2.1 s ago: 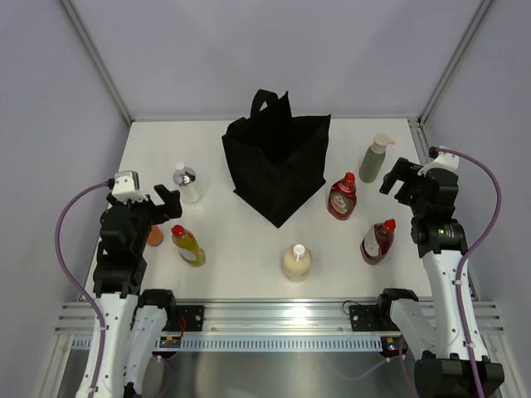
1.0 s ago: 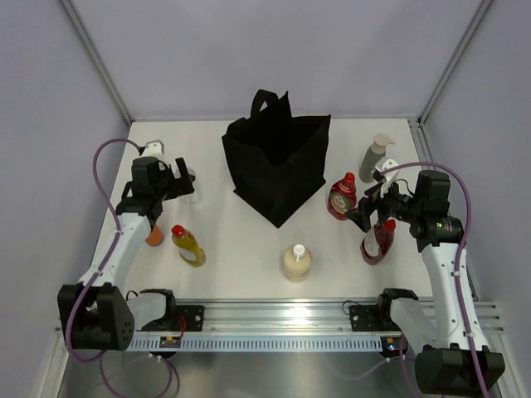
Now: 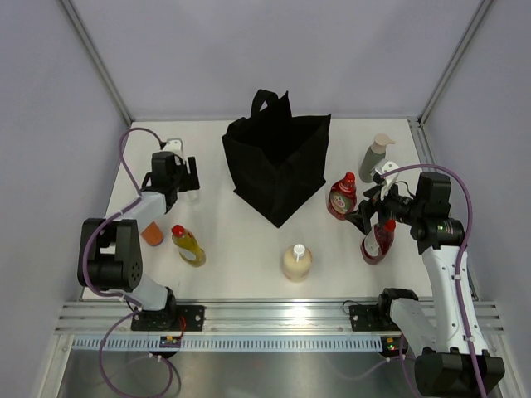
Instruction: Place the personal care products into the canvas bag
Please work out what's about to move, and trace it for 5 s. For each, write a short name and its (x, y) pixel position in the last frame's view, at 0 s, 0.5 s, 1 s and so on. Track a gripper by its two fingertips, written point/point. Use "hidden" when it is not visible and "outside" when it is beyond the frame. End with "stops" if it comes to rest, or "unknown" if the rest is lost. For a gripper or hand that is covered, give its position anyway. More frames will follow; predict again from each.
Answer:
silver bottle with white cap: (187, 183) (187, 183) (212, 145) (244, 117) (270, 120) hidden hidden hidden hidden hidden hidden
robot's left gripper: (175, 180)/(196, 178) (176, 179)/(198, 177) (187, 144)/(212, 146) (237, 95)/(263, 101) (262, 131)/(284, 139) (293, 144)/(310, 155) (301, 150)/(317, 159) (303, 135)/(324, 145) (261, 93)/(288, 109) (188, 192)/(218, 205) (187, 203)/(216, 215)
robot's right gripper: (345, 215)/(363, 194) (345, 216)/(363, 194) (345, 216)/(363, 195) (345, 217)/(363, 196) (345, 217)/(363, 197) (345, 217)/(363, 197) (345, 218)/(362, 198) (345, 219)/(362, 199) (342, 242)/(349, 212) (320, 261)/(320, 231) (308, 276)/(305, 248)

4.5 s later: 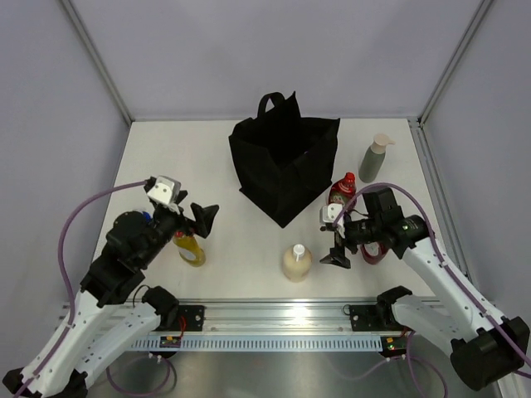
black canvas bag: (284, 160) (284, 160) (284, 160) (284, 160) (284, 160) (284, 160) (284, 160) (285, 158) (287, 151) (288, 145) (288, 145)
cream pump bottle: (297, 262) (297, 262) (298, 262) (300, 263) (284, 223) (271, 173) (276, 132) (286, 134) hidden (296, 143) (296, 143)
robot's left gripper: (188, 192)/(218, 205) (187, 203)/(216, 215) (187, 203)/(216, 215) (186, 205)/(215, 216) (186, 206)/(215, 215) (186, 204)/(214, 214) (184, 203)/(212, 212) (186, 207)/(214, 217) (190, 211)/(217, 221) (189, 214)/(215, 222) (166, 215)/(194, 208)
robot's right gripper: (320, 261)/(320, 231) (308, 276)/(305, 248) (297, 275)/(292, 248) (299, 274)/(294, 249) (287, 247)/(285, 220) (264, 190)/(269, 159) (274, 121)/(291, 100) (268, 144)/(284, 127) (279, 136)/(297, 121) (280, 143)/(298, 125) (291, 115)/(312, 85)

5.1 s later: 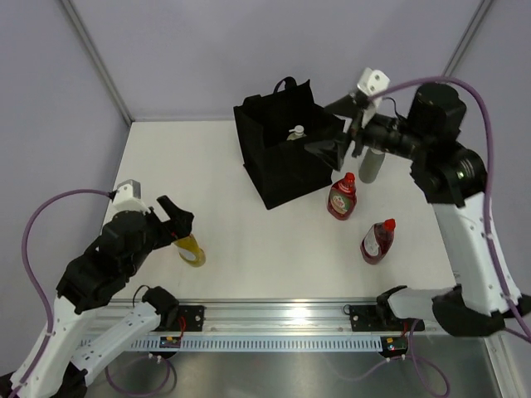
yellow bottle with red cap: (189, 246) (189, 246) (189, 245) (189, 244) (203, 231) (245, 146) (273, 95) (271, 131) hidden (284, 151) (280, 155)
robot's left gripper: (163, 223)/(191, 213) (172, 242)/(199, 228) (177, 249)/(201, 234) (180, 238)/(194, 228) (191, 229)/(203, 225) (231, 134)/(244, 135) (275, 83)/(288, 86) (267, 135)/(277, 140) (272, 150)/(282, 156) (266, 137)/(289, 148) (226, 88)/(258, 101)
robot's right gripper: (304, 143)/(322, 107) (311, 226)/(320, 197) (314, 234)/(320, 205) (313, 237)/(318, 208) (314, 237)/(318, 209) (314, 238)/(319, 210) (314, 237)/(319, 210) (314, 237)/(319, 210) (314, 237)/(319, 210) (315, 236)/(320, 209) (325, 212)/(340, 186)

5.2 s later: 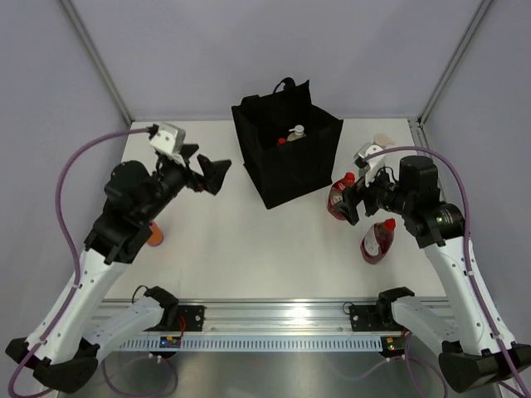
red dish soap bottle: (342, 197) (342, 197) (341, 197) (339, 194) (339, 183) (324, 109) (285, 113) (279, 137) (276, 154) (276, 158) (276, 158)
robot's left gripper: (200, 145)/(231, 159) (205, 194)/(232, 206) (202, 194)/(229, 206) (200, 193)/(228, 206) (200, 195)/(227, 207) (200, 196)/(227, 208) (197, 195)/(225, 206) (197, 195)/(225, 206) (194, 194)/(223, 205) (178, 209)/(207, 205) (146, 241)/(170, 219)
robot's right gripper: (334, 205)/(355, 184) (336, 198)/(358, 184) (332, 198)/(351, 187) (334, 194)/(345, 187) (337, 195)/(348, 185) (309, 93)/(320, 80) (267, 115)/(276, 106) (261, 138)/(271, 130) (267, 150)/(284, 138) (280, 119)/(299, 99) (334, 182)/(351, 160)

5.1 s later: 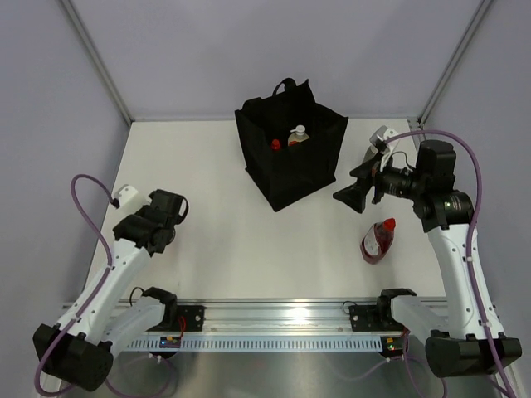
orange bottle with blue top: hidden (148, 228) (150, 226) (169, 208) (212, 162) (266, 96) (284, 114) (292, 127) (293, 133) (282, 135) (264, 136)
robot's left gripper: (140, 240)/(163, 217) (134, 229)/(156, 209) (137, 223)/(151, 211) (151, 215)/(165, 204) (202, 150)/(218, 148) (251, 70)/(268, 67) (272, 113)/(287, 114) (288, 118)/(303, 120) (286, 119)/(310, 123) (278, 102)/(304, 110) (269, 98)/(295, 106)
robot's right gripper: (334, 194)/(350, 172) (339, 198)/(353, 176) (340, 200)/(353, 179) (340, 201)/(353, 179) (342, 200)/(356, 178) (344, 199)/(358, 179) (345, 199)/(358, 179) (344, 199)/(358, 179) (345, 198)/(359, 179) stops

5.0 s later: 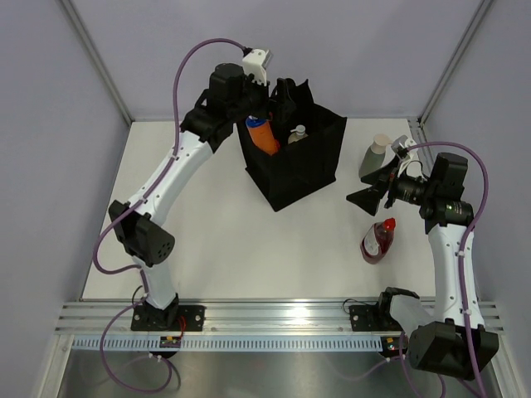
orange bottle with blue top: (263, 135) (279, 140) (294, 143) (291, 150) stops
grey-green pump bottle: (373, 159) (373, 159) (373, 159) (373, 159) (373, 159) (373, 159) (373, 159) (371, 159) (369, 157) (330, 96) (309, 78)
robot's left gripper: (268, 96)/(295, 105) (279, 121)/(305, 130) (276, 125)/(301, 137) (291, 114)/(315, 126) (214, 133)/(245, 150) (198, 194)/(227, 208) stops
robot's right gripper: (348, 196)/(361, 179) (348, 196)/(362, 179) (348, 196)/(362, 179) (348, 196)/(362, 178) (374, 166)/(401, 164) (372, 163)/(397, 162) (359, 158)/(383, 153) (362, 155)/(380, 151) (367, 159)/(386, 156) (335, 80)/(356, 67) (300, 102)/(318, 92)

